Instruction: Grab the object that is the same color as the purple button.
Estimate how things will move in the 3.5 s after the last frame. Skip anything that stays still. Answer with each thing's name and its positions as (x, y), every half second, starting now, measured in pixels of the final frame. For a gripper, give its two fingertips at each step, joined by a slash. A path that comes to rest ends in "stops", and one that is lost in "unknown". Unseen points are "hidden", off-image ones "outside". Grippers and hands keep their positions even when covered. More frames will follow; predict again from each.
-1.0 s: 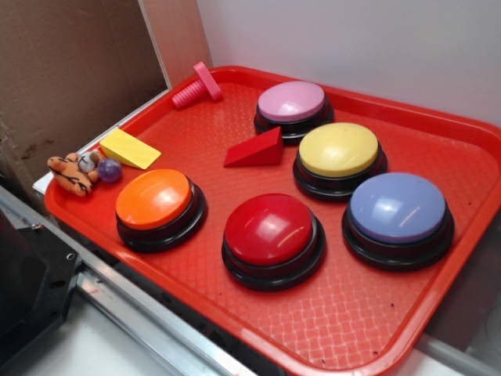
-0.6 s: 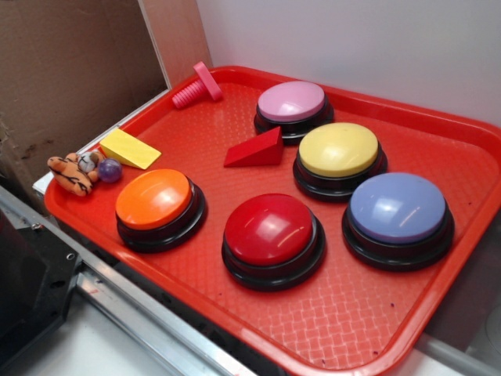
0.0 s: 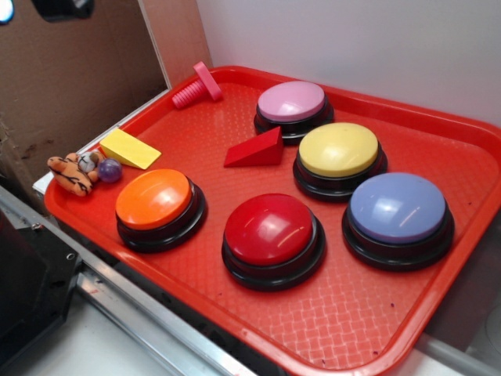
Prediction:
small purple ball: (110, 170) (110, 170) (110, 170) (110, 170) (110, 170) (111, 157) (118, 92) (146, 12)
robot's right gripper: (8, 20)/(71, 13) (27, 85)/(96, 60) (70, 151)/(128, 127) (80, 180)/(130, 155) (91, 179)/(126, 161) (91, 179)/(121, 164) (106, 99)/(141, 88) (131, 4)/outside

